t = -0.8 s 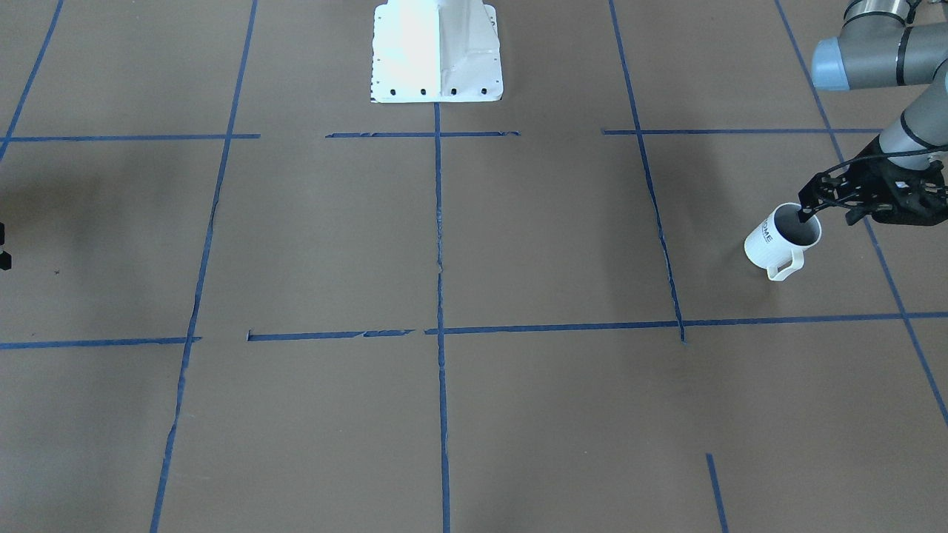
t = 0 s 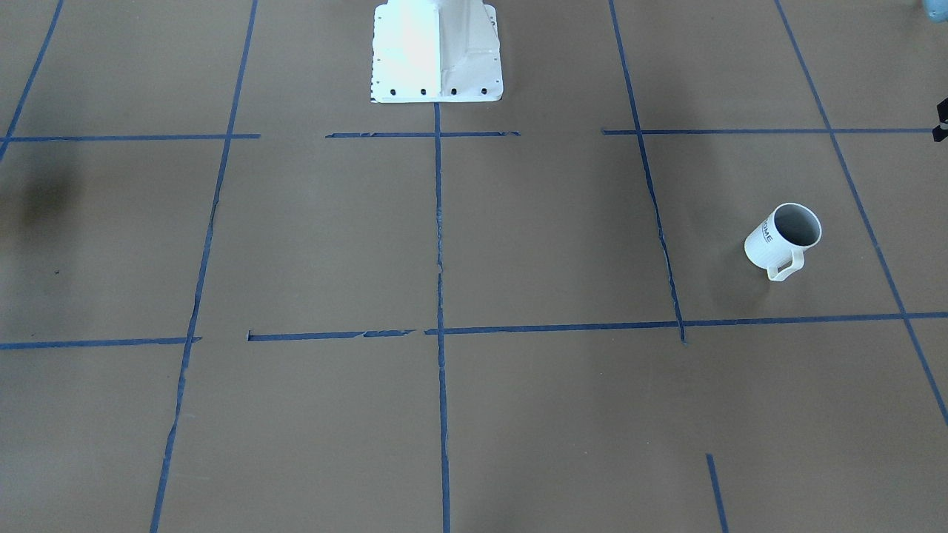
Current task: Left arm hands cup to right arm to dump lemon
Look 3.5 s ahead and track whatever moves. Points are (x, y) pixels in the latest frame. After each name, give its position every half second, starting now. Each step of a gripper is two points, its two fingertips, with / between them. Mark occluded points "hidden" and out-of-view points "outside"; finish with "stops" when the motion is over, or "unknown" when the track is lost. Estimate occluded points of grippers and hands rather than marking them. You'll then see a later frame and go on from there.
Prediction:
robot's left gripper: outside/(935, 136) outside stops

